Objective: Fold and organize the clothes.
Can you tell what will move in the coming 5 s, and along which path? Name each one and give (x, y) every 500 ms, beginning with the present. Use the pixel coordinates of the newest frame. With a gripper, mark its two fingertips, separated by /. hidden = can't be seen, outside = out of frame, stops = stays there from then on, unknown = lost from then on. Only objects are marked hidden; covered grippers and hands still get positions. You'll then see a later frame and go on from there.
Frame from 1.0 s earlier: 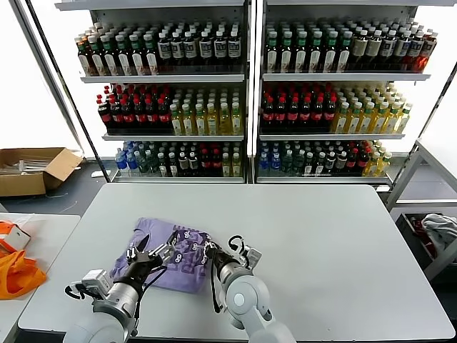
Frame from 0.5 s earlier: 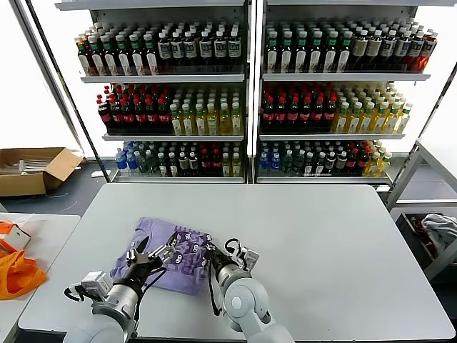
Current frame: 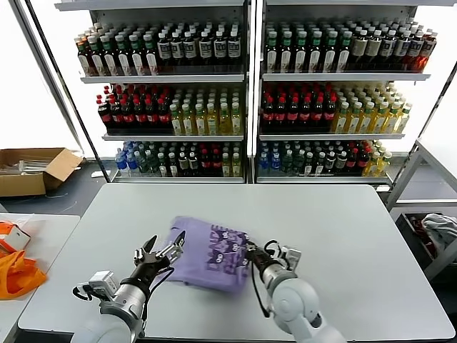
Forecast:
folded purple printed T-shirt: (206, 254) (244, 243) (253, 239) stops
robot's left gripper: (156, 237)/(183, 233) (160, 240)/(187, 236) (164, 243)/(191, 238) (166, 246)/(192, 242) (168, 248)/(194, 244) (168, 249)/(193, 245) (167, 250)/(193, 246) (165, 252)/(191, 248) (165, 253)/(191, 249) (165, 255)/(191, 250) (168, 256)/(194, 252)
robot's right gripper: (249, 241)/(248, 240) (282, 222)/(281, 222) (293, 213)/(281, 215) (286, 225)/(260, 230) (290, 229)/(265, 231) (290, 235)/(265, 236) (282, 241)/(255, 245) (286, 252)/(258, 255) (288, 257)/(260, 259) (287, 263)/(259, 264) (275, 249)/(247, 252)

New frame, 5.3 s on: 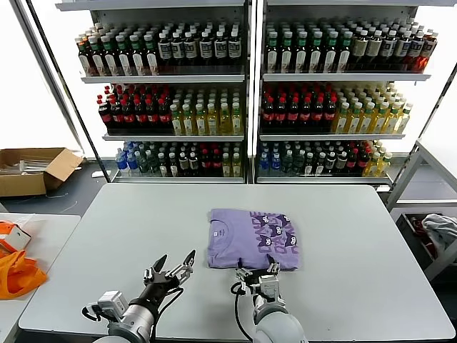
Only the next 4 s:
robot's left gripper: (166, 256)/(193, 252) (160, 253)/(187, 249) (153, 244)/(181, 241) (147, 241)/(177, 238) (147, 239)/(176, 236) stops
robot's right gripper: (268, 255)/(241, 259) (280, 241)/(252, 244) (329, 228)/(298, 229) (352, 220)/(320, 222) (351, 221)/(320, 227) stops

